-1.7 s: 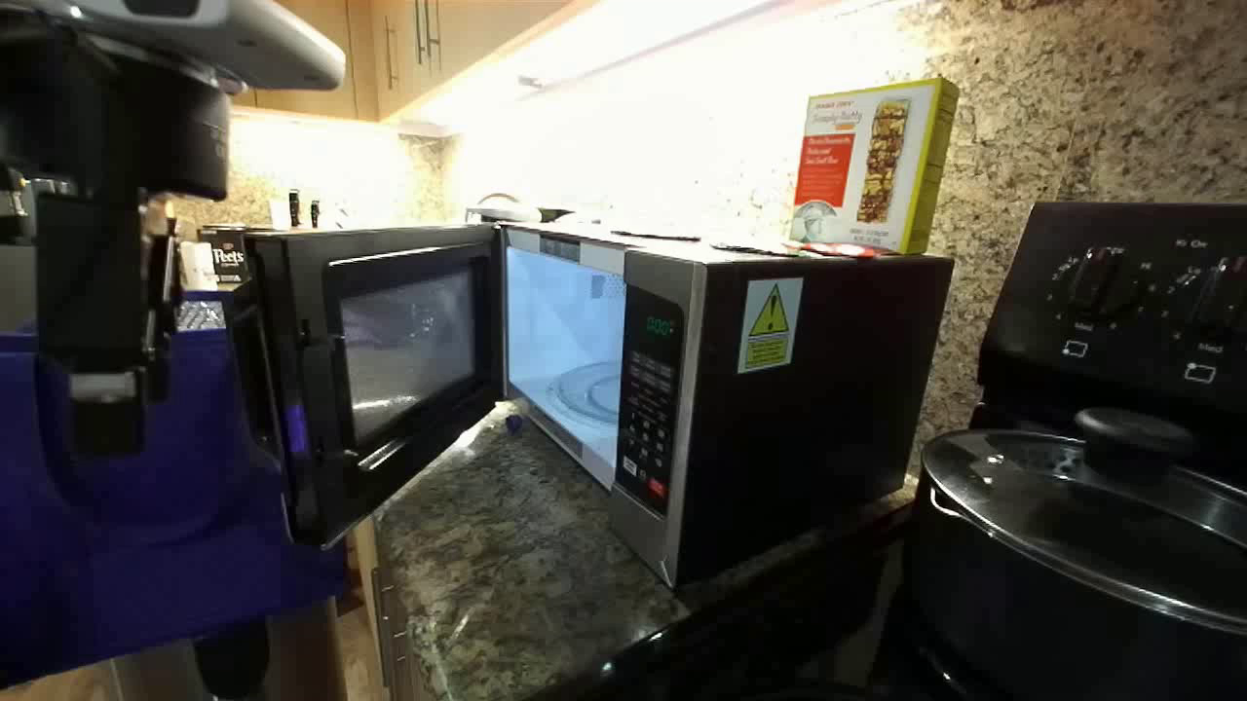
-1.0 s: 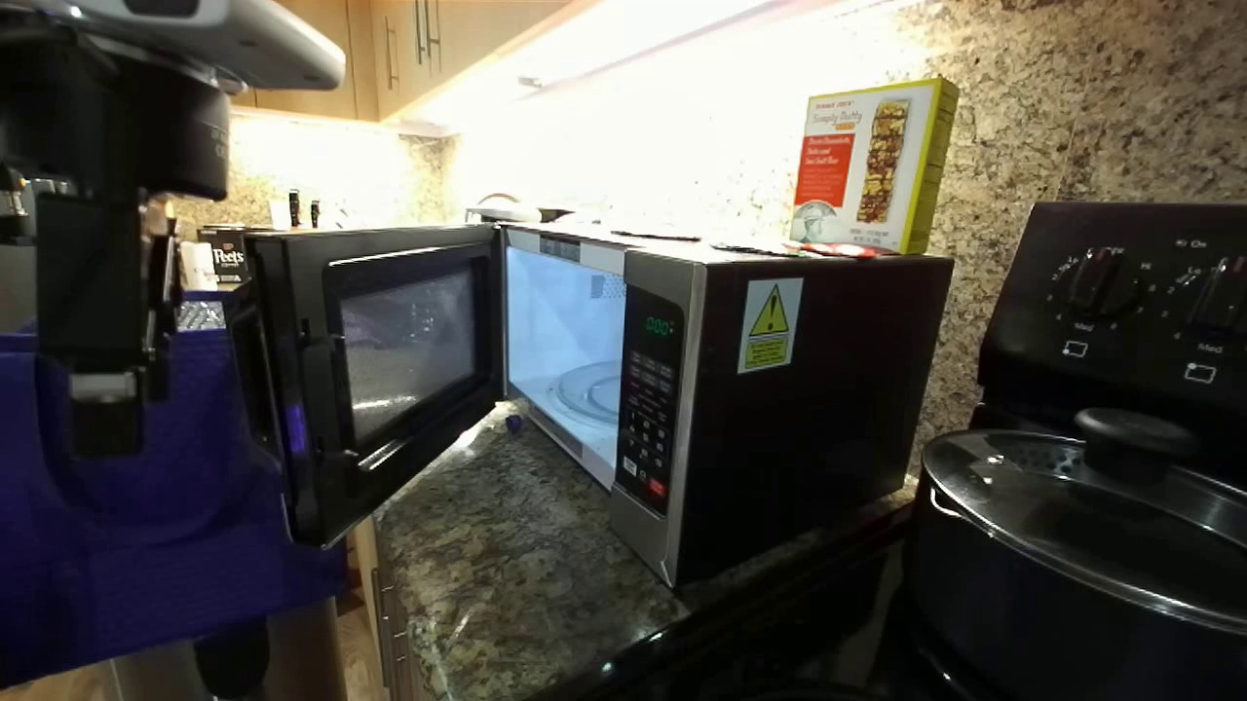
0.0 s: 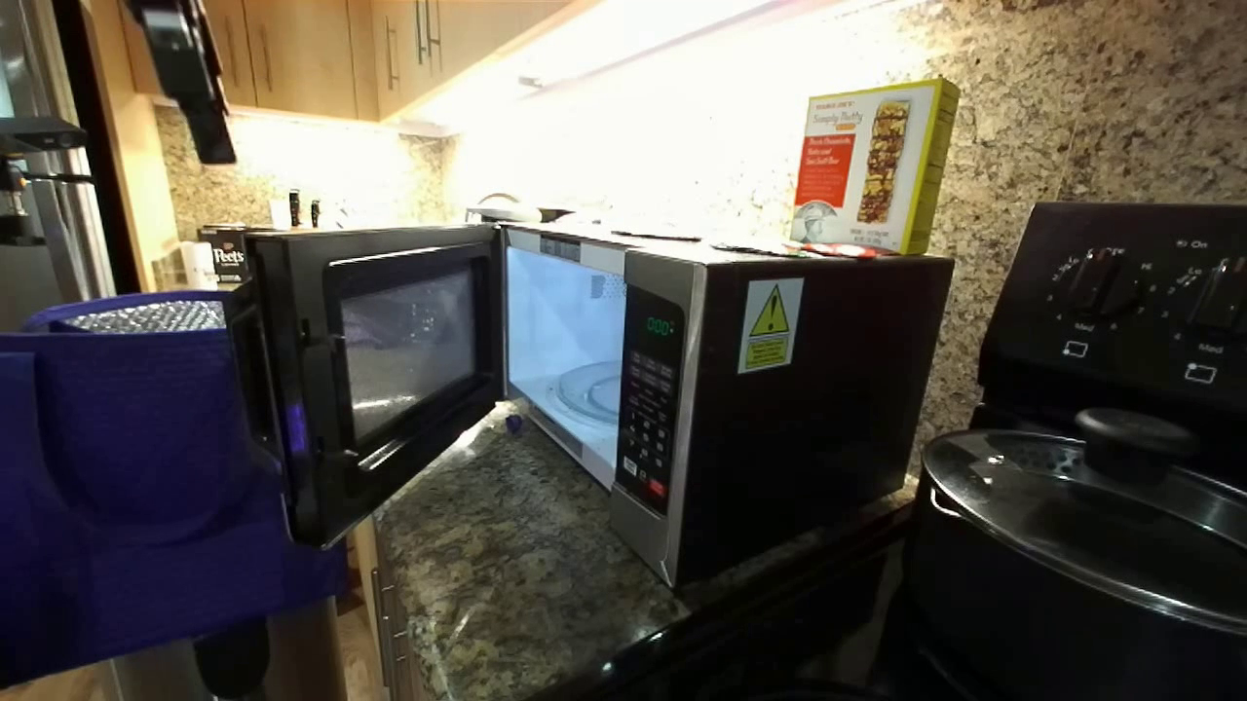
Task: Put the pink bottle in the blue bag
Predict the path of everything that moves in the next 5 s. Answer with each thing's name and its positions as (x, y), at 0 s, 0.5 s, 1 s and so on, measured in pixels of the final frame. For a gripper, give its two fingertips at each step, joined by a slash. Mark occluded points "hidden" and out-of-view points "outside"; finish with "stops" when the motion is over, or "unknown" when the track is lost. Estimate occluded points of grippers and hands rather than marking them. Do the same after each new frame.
gripper: (189, 95)/(221, 159) (294, 45)/(279, 116) (355, 61)/(323, 124) (465, 86)/(411, 131) (488, 147)/(434, 176) (491, 157)/(437, 183) (518, 193)/(467, 217) (553, 205)/(507, 231) (562, 220)/(518, 247) (577, 234)/(533, 262) (577, 238)/(534, 265)

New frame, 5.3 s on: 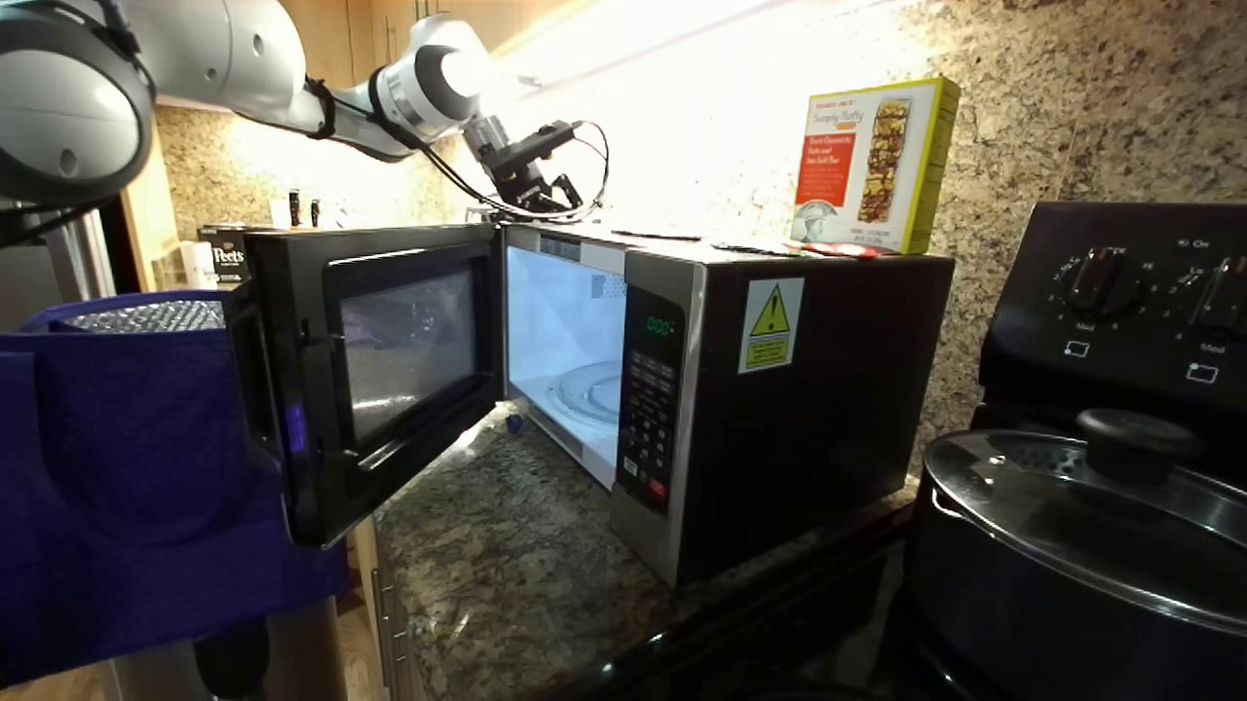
small pink container with flip lid: hidden hidden hidden hidden hidden hidden (455, 188) (430, 179) (405, 169) (359, 145) (306, 133)
gripper: (578, 240)/(536, 266) (588, 249)/(545, 276) (577, 260)/(553, 275) (569, 266)/(561, 270) (570, 227)/(563, 232) (513, 171)/(505, 176) (436, 162)/(429, 167) (404, 151)/(397, 156) (404, 151)/(397, 155) (352, 116)/(346, 121) (297, 109)/(293, 113)

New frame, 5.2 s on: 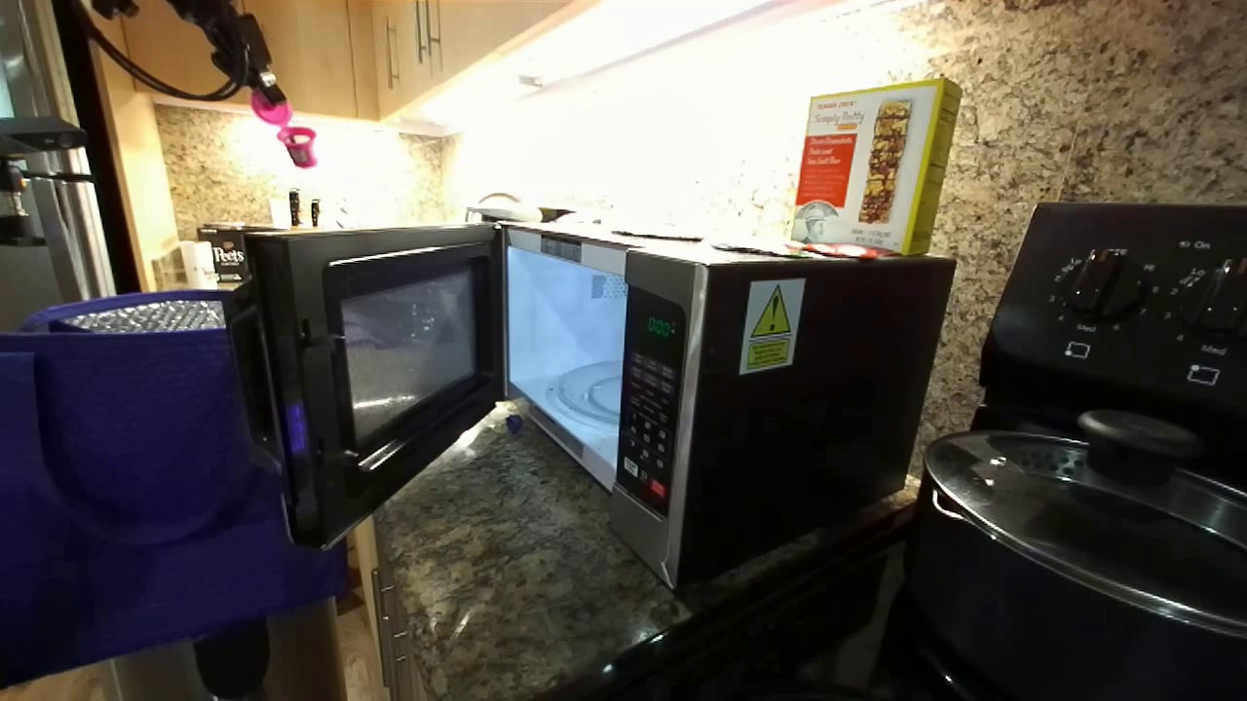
small pink container with flip lid: (286, 130) (288, 132) (242, 134) (194, 138) (178, 156) (162, 175) (153, 198) (184, 248) (174, 261) (162, 276) hidden
gripper: (282, 104)/(279, 108) (283, 107)/(280, 110) (273, 113)/(271, 114) (193, 113)/(194, 114) (149, 124)/(156, 128) (136, 141)/(145, 146) (168, 171)/(177, 176) (202, 225)/(209, 229) (186, 238)/(194, 242) (173, 249)/(186, 257) (170, 227)/(213, 248)

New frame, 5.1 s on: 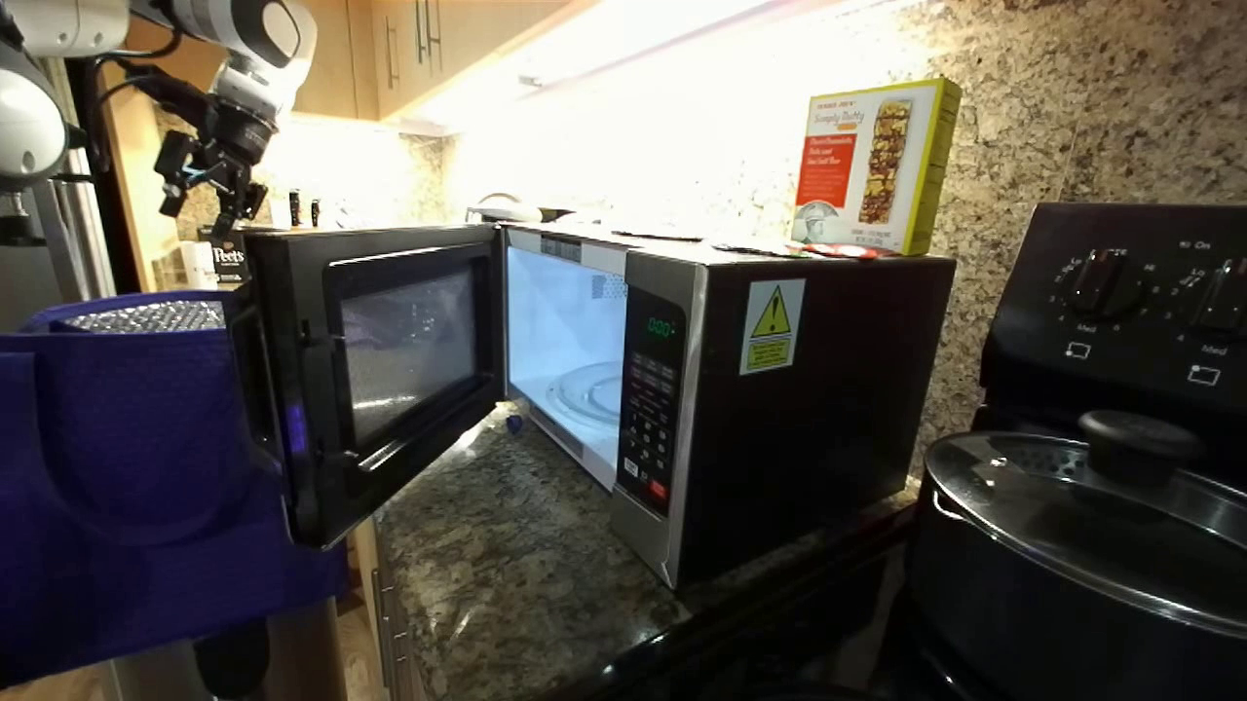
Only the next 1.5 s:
gripper: (170, 217)/(217, 239) (177, 108)/(245, 129) outside outside

